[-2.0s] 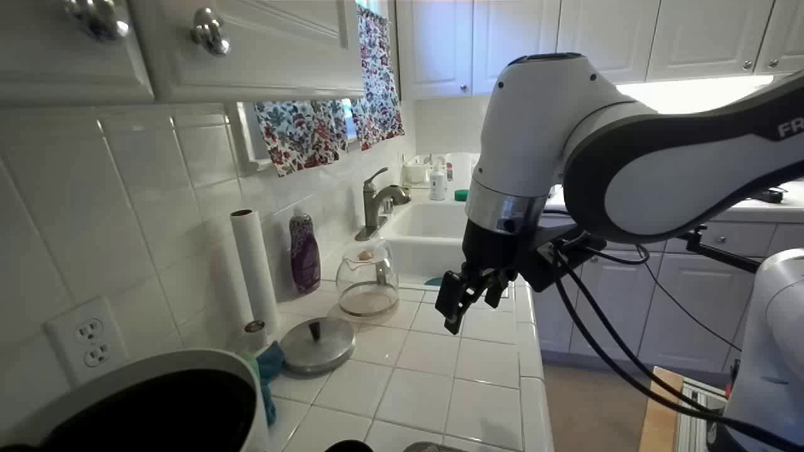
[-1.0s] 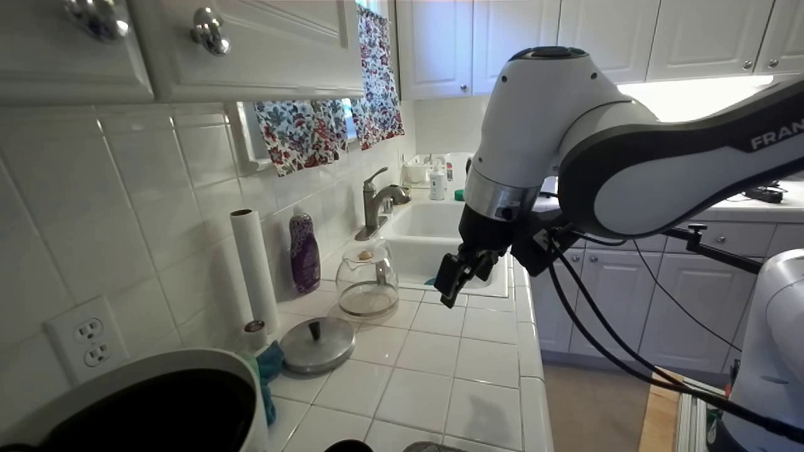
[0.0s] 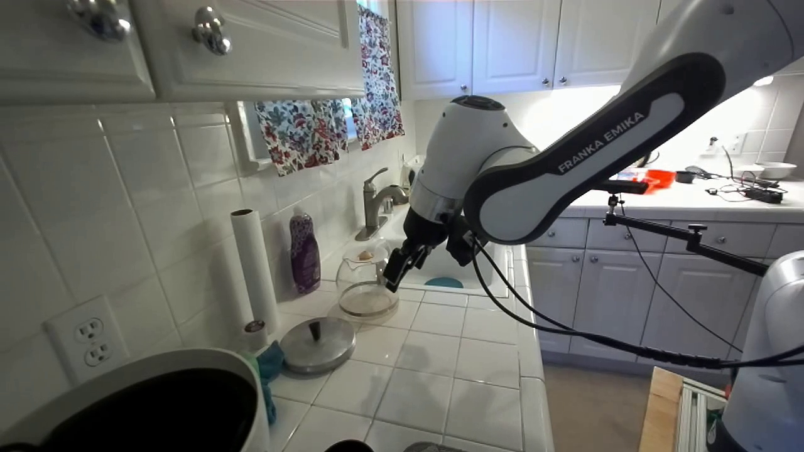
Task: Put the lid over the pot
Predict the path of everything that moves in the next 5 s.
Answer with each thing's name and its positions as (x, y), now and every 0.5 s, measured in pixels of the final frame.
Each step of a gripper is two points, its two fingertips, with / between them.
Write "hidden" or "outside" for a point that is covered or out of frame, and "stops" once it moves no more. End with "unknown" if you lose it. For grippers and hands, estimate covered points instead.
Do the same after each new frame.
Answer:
gripper: (415, 267)/(391, 288) (414, 271)/(391, 293) (391, 283)/(373, 307) (345, 314)/(332, 344) (337, 303)/(325, 332) (326, 312)/(316, 342) (319, 314)/(309, 344) (319, 315)/(309, 345) (314, 331)/(302, 364) (321, 320)/(307, 354) (322, 320)/(305, 354)

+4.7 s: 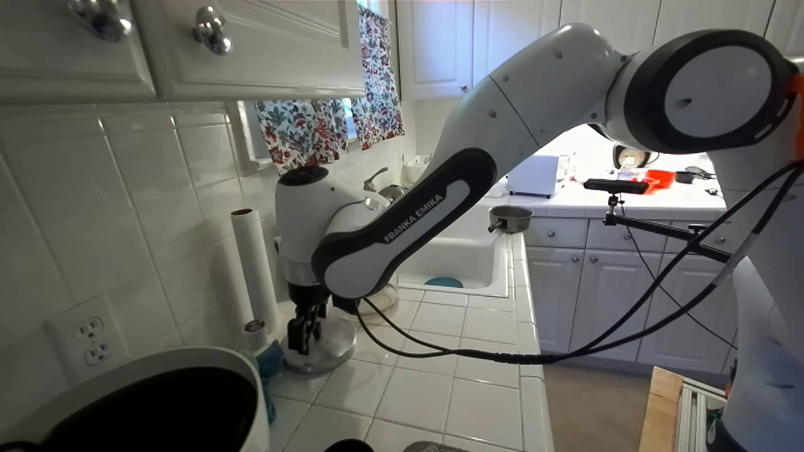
silver pot lid: (317, 343) (317, 343) (317, 343) (317, 343) (315, 344) (304, 358) (305, 360) (307, 360) (320, 359) (329, 346) (361, 349)
gripper: (320, 317)/(305, 352) (326, 321)/(308, 354) (328, 315)/(311, 347) (320, 326)/(311, 341) (317, 329)/(311, 338) (305, 341)/(299, 350) (306, 344)/(299, 353) (308, 343)/(301, 352) (323, 341)/(315, 351) (332, 327)/(323, 337) (358, 340)/(348, 351)

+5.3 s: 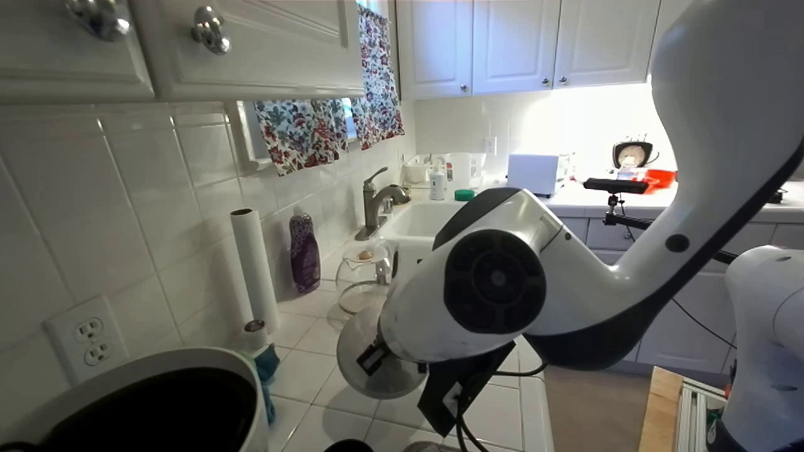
silver pot lid: (383, 352) (429, 317) (469, 286) (481, 250) (494, 211) (521, 160) (552, 139) (552, 135) (553, 132) stops
gripper: (388, 335)/(377, 345) (435, 303)/(423, 311) (476, 273)/(463, 278) (483, 263)/(470, 268) (508, 202)/(494, 203) (537, 149)/(524, 146) (563, 127)/(551, 122) (563, 127)/(550, 122) (563, 123)/(550, 118) (563, 115)/(551, 109) (563, 115)/(551, 110)

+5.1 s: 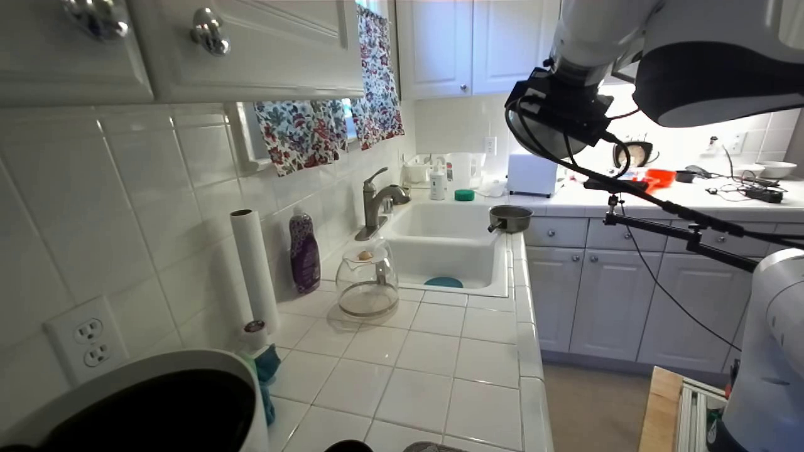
silver pot lid: (549, 127) (548, 127) (537, 122) (526, 116) (524, 121) (511, 129) (519, 134) (521, 140) (517, 153) (521, 165) (523, 159)
gripper: (563, 115)/(551, 110) (562, 116)/(550, 111) (546, 110)/(535, 105) (534, 107)/(525, 102) (532, 111)/(524, 108) (517, 120)/(510, 118) (531, 128)/(525, 126) (529, 128)/(523, 126) (522, 146)/(517, 144) (525, 157)/(522, 156) (532, 151)/(527, 150)

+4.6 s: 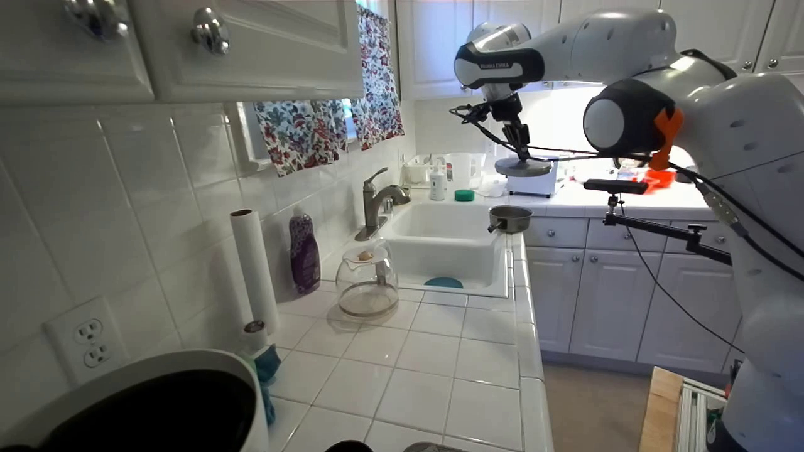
silver pot lid: (523, 167) (523, 156) (522, 161) (521, 167) (521, 174) (524, 182) (526, 189) (524, 197) stops
gripper: (528, 158)/(525, 157) (529, 149)/(524, 147) (524, 147)/(519, 145) (524, 157)/(519, 156) (529, 168)/(523, 167) (528, 172)/(522, 172) (531, 182)/(525, 182) (527, 190)/(521, 189) stops

